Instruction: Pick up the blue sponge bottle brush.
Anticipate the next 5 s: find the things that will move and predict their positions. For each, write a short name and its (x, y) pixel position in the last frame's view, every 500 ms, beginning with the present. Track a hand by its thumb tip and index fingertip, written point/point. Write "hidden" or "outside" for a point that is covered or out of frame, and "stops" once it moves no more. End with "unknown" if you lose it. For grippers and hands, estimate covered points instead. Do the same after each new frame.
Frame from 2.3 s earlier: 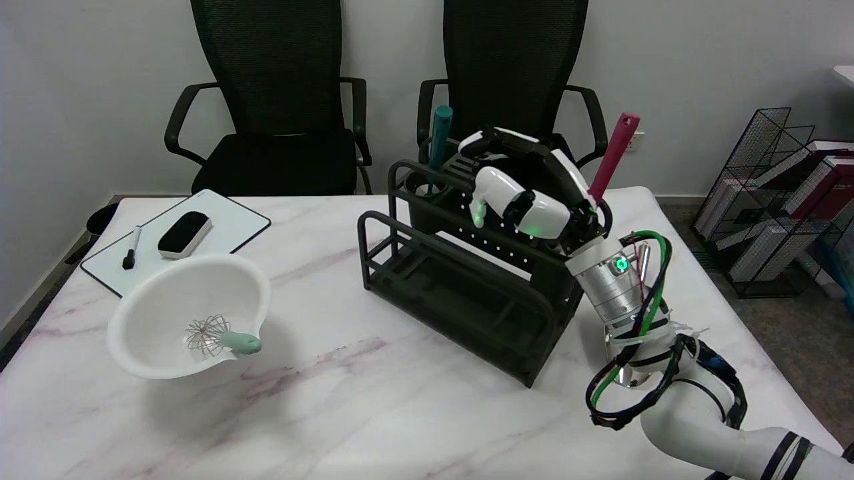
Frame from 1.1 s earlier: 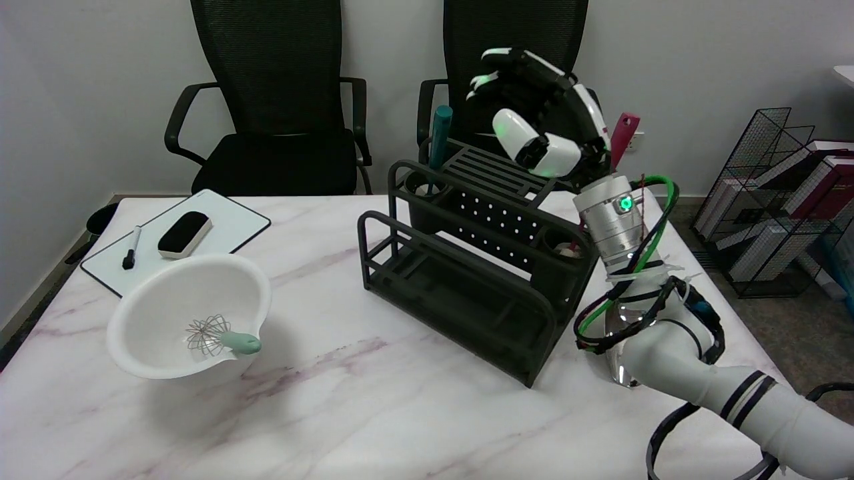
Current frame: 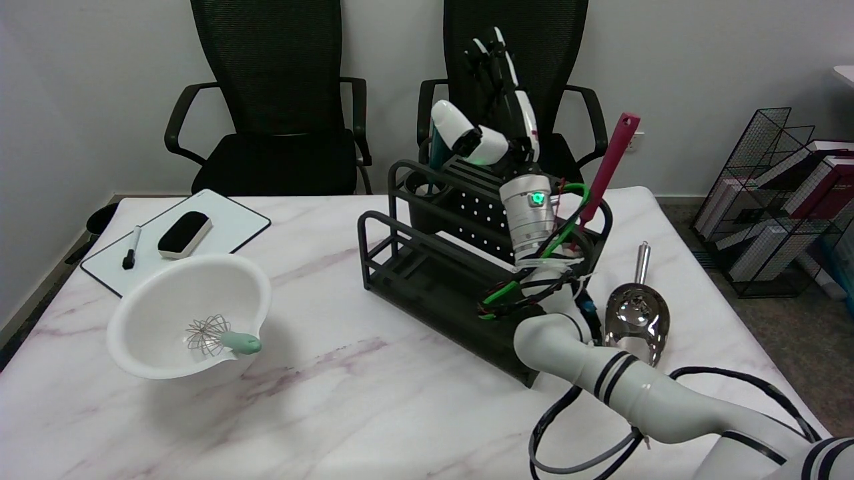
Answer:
black and white five-fingered robot hand: (438, 105)/(496, 29) (424, 96)/(468, 33) (419, 98)/(452, 46) (414, 104)/(441, 60) (408, 107)/(430, 68) (402, 107)/(420, 68) (403, 93)/(435, 47) (400, 119)/(451, 41) (392, 133)/(416, 60) (395, 143)/(410, 69) (393, 143)/(400, 76)

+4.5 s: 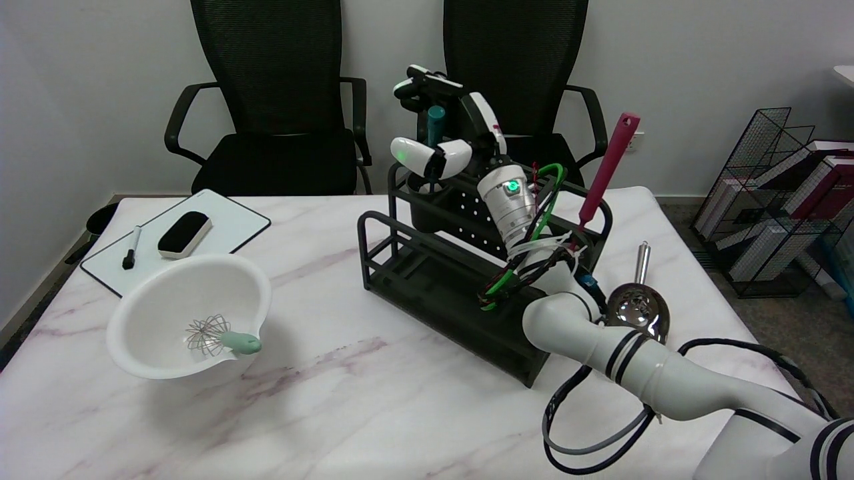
teal-blue sponge bottle brush: (431, 167) (431, 167) (431, 167) (435, 167) (436, 166) (435, 165) (435, 164) (432, 159) (429, 153) (429, 136) (430, 117)
black and white five-fingered robot hand: (395, 143)/(410, 69) (393, 143)/(400, 76) (392, 132)/(398, 78) (401, 115)/(401, 95) (397, 112)/(404, 100) (390, 112)/(408, 101) (383, 112)/(411, 103) (376, 103)/(404, 97) (370, 95)/(398, 91) (367, 73)/(395, 69) (365, 49)/(394, 44)

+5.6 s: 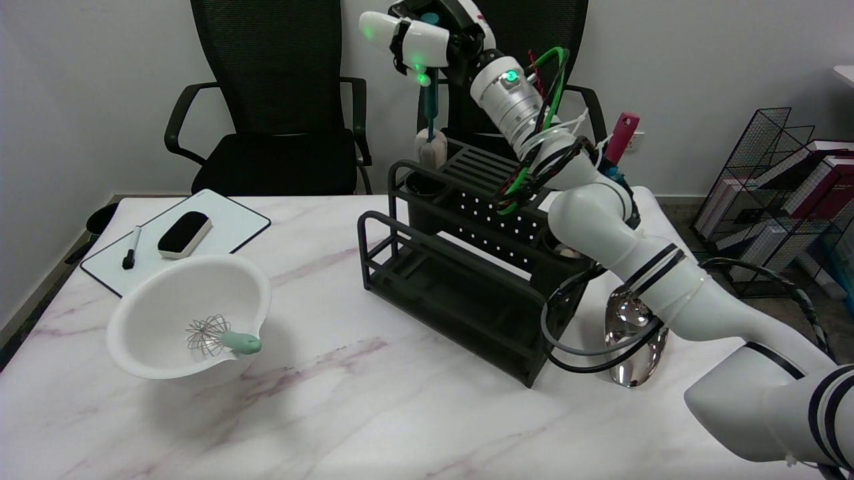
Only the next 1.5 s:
teal-blue sponge bottle brush: (431, 93) (424, 78) (412, 96) (392, 165)
black and white five-fingered robot hand: (363, 19)/(392, 13) (390, 7)/(406, 5) (399, 9)/(407, 21) (378, 31)/(391, 73)

